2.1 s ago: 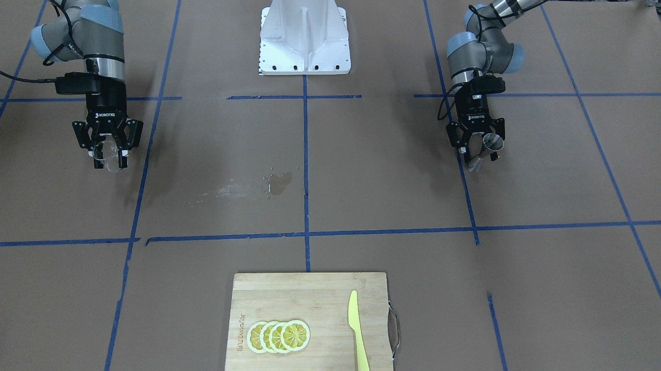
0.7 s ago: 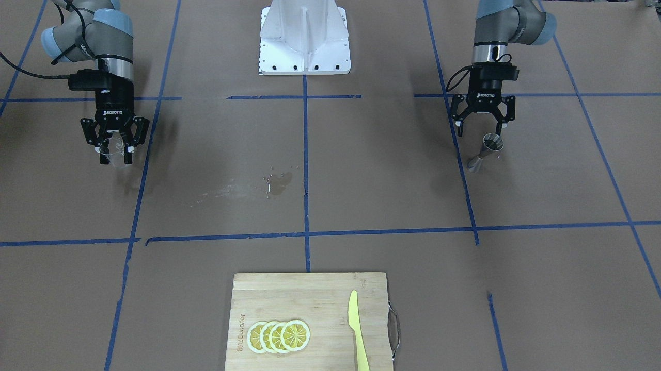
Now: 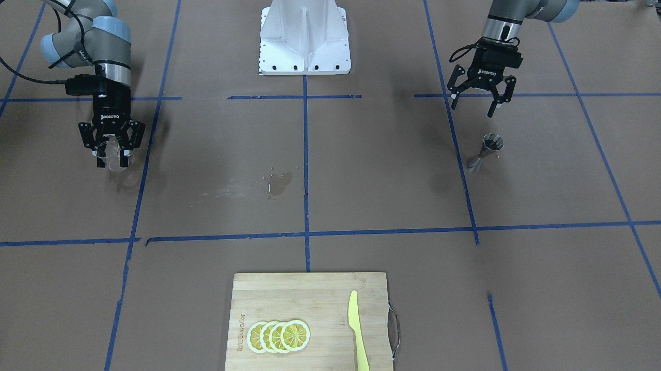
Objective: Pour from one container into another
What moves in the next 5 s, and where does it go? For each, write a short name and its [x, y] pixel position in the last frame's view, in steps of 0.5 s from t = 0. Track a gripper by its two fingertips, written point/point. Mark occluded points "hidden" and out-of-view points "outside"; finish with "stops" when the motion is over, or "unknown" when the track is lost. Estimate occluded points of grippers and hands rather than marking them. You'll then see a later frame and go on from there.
robot's left gripper: [487, 117]/[454, 110] [482, 108]/[449, 98] [481, 105]/[448, 95] [481, 105]/[448, 95] [481, 105]/[448, 95] [480, 105]/[447, 95] [478, 105]/[445, 94] [477, 105]/[444, 93] [471, 101]/[439, 88] [467, 86]/[436, 73] [470, 74]/[438, 63]
robot's right gripper: [123, 168]/[103, 169] [132, 165]/[112, 166] [135, 165]/[115, 166] [135, 165]/[115, 166] [145, 159]/[108, 161] [144, 158]/[106, 160] [138, 158]/[99, 159] [139, 147]/[101, 150] [131, 132]/[93, 136] [132, 106]/[97, 112] [128, 72]/[93, 80]

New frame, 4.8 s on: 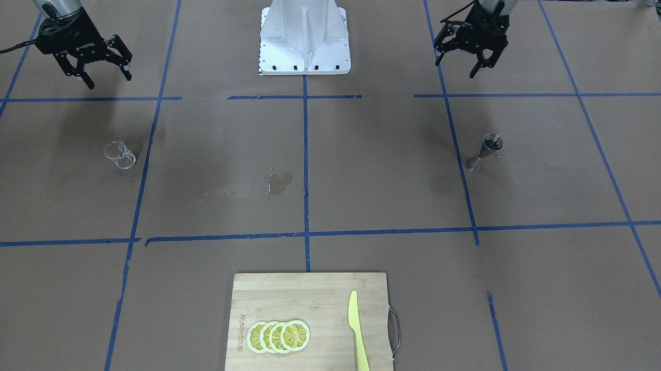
robot's left gripper: [469, 77]/[438, 65] [467, 68]/[436, 57] [479, 84]/[444, 72] [526, 123]/[481, 109] [633, 194]/[580, 179] outside/[652, 209] outside outside outside outside outside
robot's right gripper: [130, 81]/[95, 89] [112, 61]/[76, 67] [77, 71]/[35, 77] [51, 80]/[4, 86] [27, 102]/outside outside outside outside outside outside outside

